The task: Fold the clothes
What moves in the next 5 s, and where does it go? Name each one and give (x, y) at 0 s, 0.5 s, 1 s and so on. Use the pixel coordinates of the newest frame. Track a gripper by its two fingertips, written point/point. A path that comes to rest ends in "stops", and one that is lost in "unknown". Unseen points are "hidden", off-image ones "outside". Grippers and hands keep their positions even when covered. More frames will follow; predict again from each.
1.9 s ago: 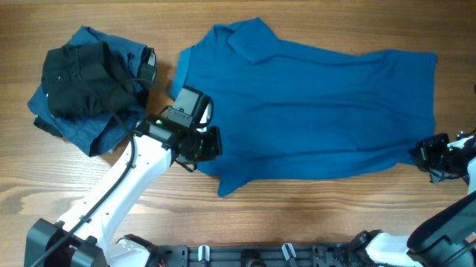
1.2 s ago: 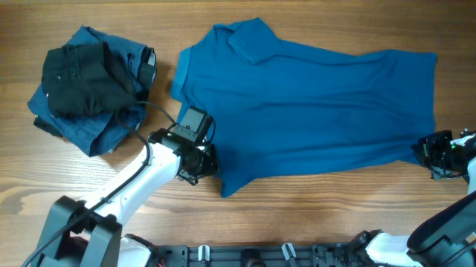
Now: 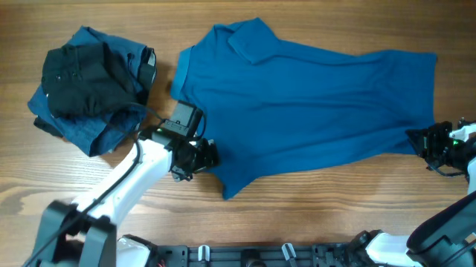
blue polo shirt: (300, 107) (300, 104) (303, 91) (306, 89) stops
robot's left gripper: (193, 171)/(218, 162) (199, 151)/(199, 151) (199, 113)/(199, 113) (206, 97)/(206, 97) (203, 100)/(206, 98) (217, 124)/(234, 119) (235, 126)/(235, 126) (214, 87)/(215, 87) (213, 91)/(213, 91) stops
robot's right gripper: (408, 132)/(408, 133) (411, 133)/(411, 133) (426, 115)/(426, 115) (433, 118)/(433, 118) (430, 110)/(430, 111) (425, 110)/(425, 112) (423, 112)/(424, 114) (423, 104)/(424, 106) (405, 113)/(411, 128) (404, 123)/(404, 123) (442, 112)/(442, 112)

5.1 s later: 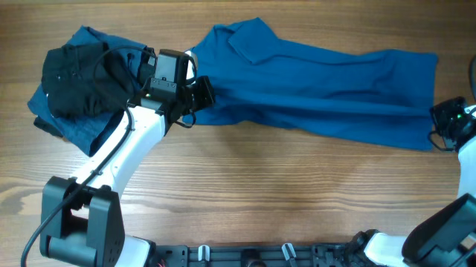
robot's left gripper: (212, 93)/(213, 92) (212, 101)/(215, 100) (214, 107)/(214, 107) (216, 106)/(216, 106) (215, 105)/(219, 104) (200, 101)/(223, 95) (191, 48)/(219, 41) (215, 36)/(235, 29) (228, 43)/(245, 38) (238, 41)/(250, 40) (235, 44)/(236, 44)
robot's right gripper: (439, 112)/(439, 112) (424, 114)/(424, 114) (447, 126)/(447, 127) (443, 133)/(443, 133) (430, 108)/(434, 125) (412, 103)/(417, 119) (387, 66)/(395, 78) (384, 57)/(399, 72) (379, 73)/(394, 88) (379, 77)/(393, 91) (391, 66)/(409, 80)

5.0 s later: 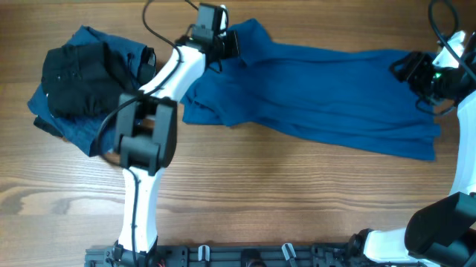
blue polo shirt: (307, 91) (305, 94) (305, 96) (305, 97) (305, 97) (305, 98) (306, 98) (304, 100) (301, 105) stops
robot's left gripper: (235, 44)/(236, 44) (230, 23)/(230, 23) (241, 26)/(241, 26) (244, 32)/(244, 32) (243, 33)/(243, 33) (245, 36)/(245, 36) (244, 39)/(245, 39) (241, 49)/(241, 49) (224, 78)/(224, 78) (214, 83)/(215, 83) (190, 81)/(217, 80)
robot's right gripper: (391, 66)/(409, 80) (430, 55)/(443, 69) (403, 57)/(416, 74) (402, 69)/(402, 70) (429, 46)/(436, 54) (392, 50)/(411, 64) (402, 63)/(405, 65) (428, 67)/(429, 67) (422, 105)/(422, 105) (436, 116)/(436, 116) (427, 114)/(444, 131)

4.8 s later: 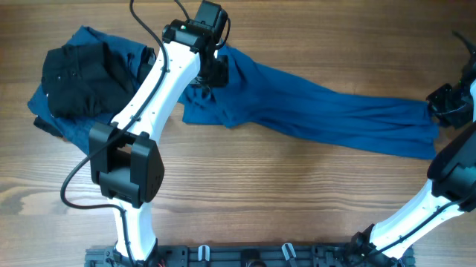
blue polo shirt: (300, 106) (299, 105) (297, 105) (296, 105) (301, 104) (320, 100) (290, 98) (278, 97) stops
robot's left gripper: (207, 83)/(219, 83) (188, 79)/(216, 76) (175, 59)/(215, 57) (163, 59)/(206, 59) (163, 57)/(206, 57) (163, 57)/(206, 57) (163, 60)/(206, 60) (163, 60)/(206, 60) (163, 60)/(206, 60) (162, 66)/(205, 66) (167, 93)/(207, 88)
robot's right gripper: (433, 116)/(439, 122) (425, 102)/(447, 125) (425, 109)/(448, 129) (408, 121)/(425, 131) (419, 126)/(420, 127) (415, 88)/(416, 88) (322, 90)/(323, 90) (297, 95)/(312, 99) (335, 106)/(335, 106) (271, 107)/(272, 107) (280, 96)/(280, 96)

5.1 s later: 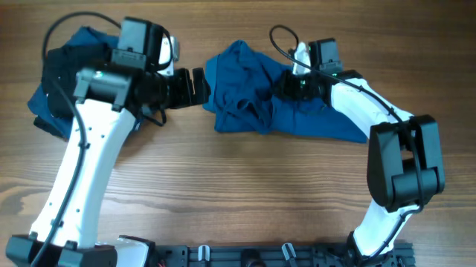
blue polo shirt: (278, 97) (278, 97) (280, 97) (290, 98) (276, 100) (257, 102) (267, 102) stops
robot's left gripper: (170, 99)/(208, 92) (197, 94)/(226, 85) (219, 95)/(238, 86) (243, 100)/(256, 96) (215, 104)/(216, 103) (251, 97)/(252, 97) (268, 103)/(296, 119) (262, 87)/(296, 104) (153, 47)/(170, 45) (146, 53)/(180, 47) (153, 65)/(190, 58)
robot's right gripper: (268, 86)/(268, 86) (298, 72)/(298, 72) (300, 90)/(300, 90) (301, 91)/(301, 91) (302, 92)/(303, 92) (311, 95)/(311, 96) (356, 105)/(356, 105) (340, 92)/(340, 92) (256, 106)/(256, 106) (317, 91)/(317, 91) (267, 122)/(267, 122)

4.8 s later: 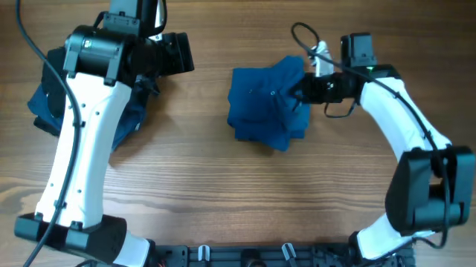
blue polo shirt: (269, 103) (272, 104) (275, 104) (277, 104) (255, 91) (134, 31) (95, 60) (79, 71) stops
robot's left gripper: (153, 64)/(188, 57) (149, 72)/(192, 65) (202, 99)/(236, 91) (240, 127)/(265, 110) (264, 121)/(266, 120) (132, 31)/(135, 31) (58, 125)/(84, 98) (52, 99)/(89, 79) (52, 143)/(112, 134) stops
robot's right gripper: (288, 94)/(288, 94) (294, 137)/(294, 137) (304, 107)/(304, 107) (288, 117)/(288, 118) (287, 124)/(287, 124) (300, 91)/(301, 91) (300, 95)/(300, 96) (299, 90)/(309, 86) (301, 115)/(335, 90) (312, 106)/(343, 102) (350, 131)/(399, 125)

